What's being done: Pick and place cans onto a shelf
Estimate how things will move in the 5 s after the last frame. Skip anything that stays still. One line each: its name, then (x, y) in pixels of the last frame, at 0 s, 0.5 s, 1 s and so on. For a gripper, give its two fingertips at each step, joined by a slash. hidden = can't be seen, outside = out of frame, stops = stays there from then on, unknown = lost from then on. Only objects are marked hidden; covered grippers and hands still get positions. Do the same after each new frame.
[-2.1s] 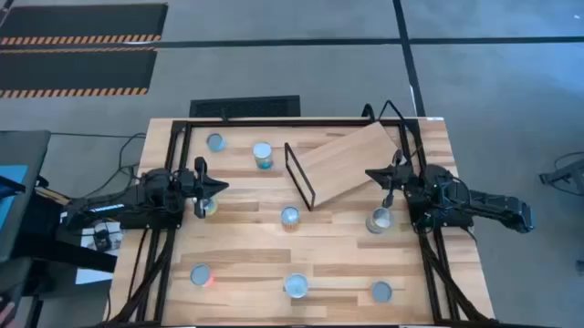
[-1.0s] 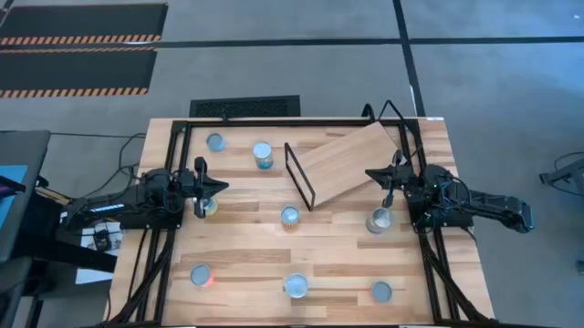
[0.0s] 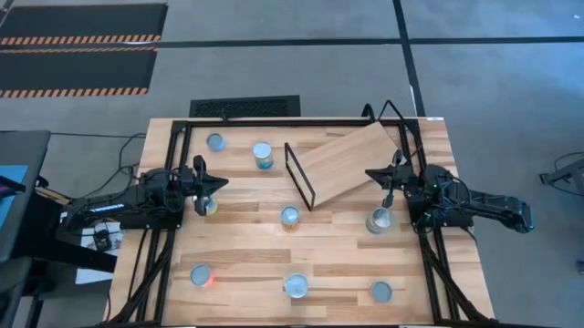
tall can with blue and white label: (263, 156) (263, 156) (263, 156) (263, 156) (263, 156) (263, 156) (262, 154) (264, 133) (291, 129) (312, 140) (319, 144)
robot's left gripper: (229, 182)/(229, 182) (229, 179)/(229, 179) (250, 174)/(250, 174) (244, 161)/(244, 161) (260, 160)/(261, 165) (263, 157)/(263, 164) (263, 157)/(263, 158) (265, 138)/(265, 138) (289, 130)/(289, 130) (312, 144)/(312, 144) (327, 148)/(327, 148)

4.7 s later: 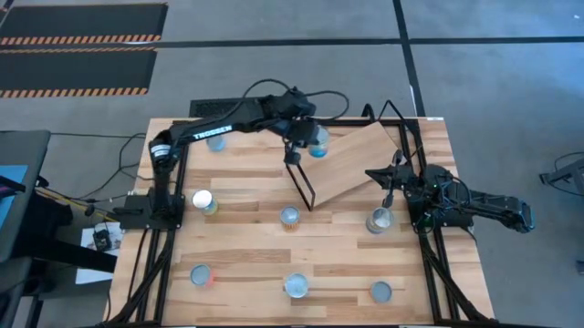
tall can with blue and white label: (318, 142) (320, 145) (319, 148) (316, 151) (314, 153) (313, 155) stops
robot's left gripper: (318, 145)/(318, 145) (326, 146)/(326, 146) (321, 148)/(321, 148) (319, 150)/(319, 150) (318, 152)/(318, 152) (319, 156)/(319, 156) (319, 158)/(319, 158) (317, 158)/(318, 159) (317, 156)/(317, 156) (323, 161)/(323, 161) (291, 162)/(291, 162)

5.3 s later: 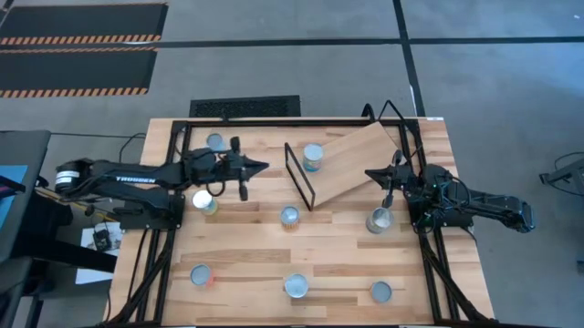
short blue can: (216, 143) hidden hidden hidden hidden hidden hidden hidden hidden (256, 220) (264, 238)
robot's left gripper: (268, 165)/(268, 165) (243, 148)/(243, 148) (225, 142)/(229, 145) (226, 141)/(231, 144) (230, 148)/(230, 148) (217, 142)/(220, 144) (217, 144)/(220, 147) (233, 159)/(233, 159) (249, 198)/(249, 198) (256, 231)/(256, 231) (265, 248)/(265, 248)

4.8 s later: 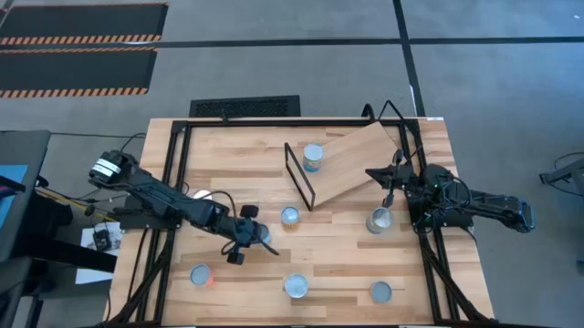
short blue can: (261, 234) (269, 244) (269, 245) (269, 245) (269, 245) (269, 245) (280, 233) (282, 233) (283, 235) (283, 241) (299, 239)
robot's left gripper: (260, 242)/(260, 242) (268, 252)/(267, 255) (267, 258)/(265, 262) (276, 262)/(276, 262) (268, 250)/(266, 255) (264, 248)/(263, 251) (269, 251)/(268, 251) (276, 239)/(275, 244) (278, 238)/(277, 240) (278, 249)/(278, 249) (295, 248)/(295, 248)
robot's right gripper: (366, 171)/(366, 169) (366, 171)/(366, 170) (365, 172)/(366, 171) (365, 172)/(366, 171) (365, 172)/(366, 171) (365, 172)/(366, 171) (365, 174)/(365, 173) (365, 174)/(365, 173) (365, 175)/(365, 174) (366, 176)/(366, 175) (372, 203)/(371, 201)

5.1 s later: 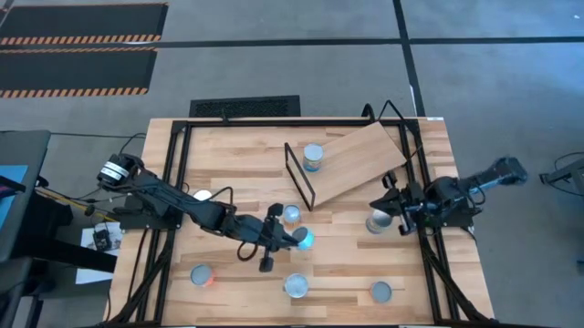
short blue can: (303, 239) (306, 221) (304, 224) (302, 226) (299, 228) (298, 230) (297, 233) (297, 236) (293, 236) (287, 237) (290, 233)
robot's left gripper: (298, 244)/(298, 244) (301, 232)/(301, 232) (299, 234)/(299, 234) (299, 235)/(299, 235) (298, 237)/(298, 237) (298, 239)/(298, 239) (299, 243)/(299, 243) (301, 244)/(301, 244) (300, 243)/(300, 243) (293, 243)/(293, 243) (292, 241)/(292, 242)
robot's right gripper: (371, 205)/(371, 204) (356, 206)/(355, 205) (324, 220)/(321, 213) (312, 231)/(307, 225) (306, 230)/(306, 230) (306, 234)/(305, 232) (305, 236)/(305, 235) (305, 239)/(304, 237) (303, 237)/(303, 235) (295, 240)/(295, 239) (298, 241)/(298, 241)

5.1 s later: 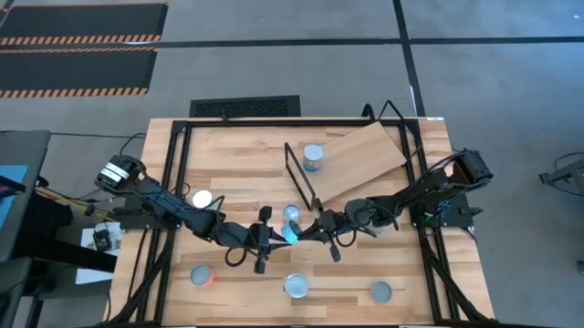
short blue can: (291, 232) (293, 236) (294, 241) (328, 243) (344, 193) hidden hidden hidden (332, 155) stops
robot's left gripper: (292, 240)/(292, 242) (291, 245)/(289, 252) (285, 249)/(284, 257) (277, 238)/(277, 239) (272, 202)/(272, 202) (270, 181)/(270, 181) (269, 177)/(269, 177) stops
robot's right gripper: (298, 241)/(298, 241) (299, 243)/(299, 243) (301, 248)/(301, 248) (332, 250)/(332, 250) (341, 198)/(341, 198) (331, 165)/(331, 165) (329, 161)/(329, 161) (328, 162)/(329, 157) (335, 165)/(336, 164) (331, 165)/(331, 164) (339, 174)/(339, 173)

